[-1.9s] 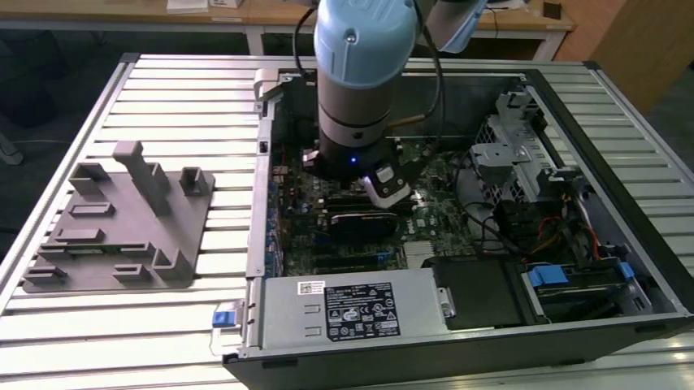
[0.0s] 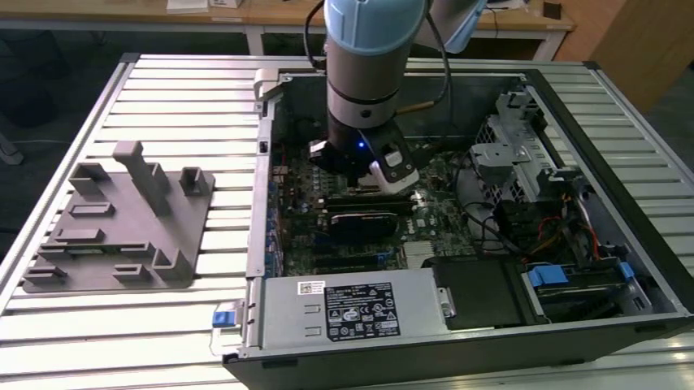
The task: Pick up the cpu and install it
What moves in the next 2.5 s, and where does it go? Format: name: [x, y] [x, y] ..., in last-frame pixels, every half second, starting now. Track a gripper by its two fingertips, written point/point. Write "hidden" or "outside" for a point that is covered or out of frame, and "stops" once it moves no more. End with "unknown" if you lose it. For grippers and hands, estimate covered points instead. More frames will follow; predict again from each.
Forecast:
gripper: [352, 182]/[352, 182] [357, 178]/[356, 178] [363, 175]/[363, 175] [369, 172]/[369, 172] stops

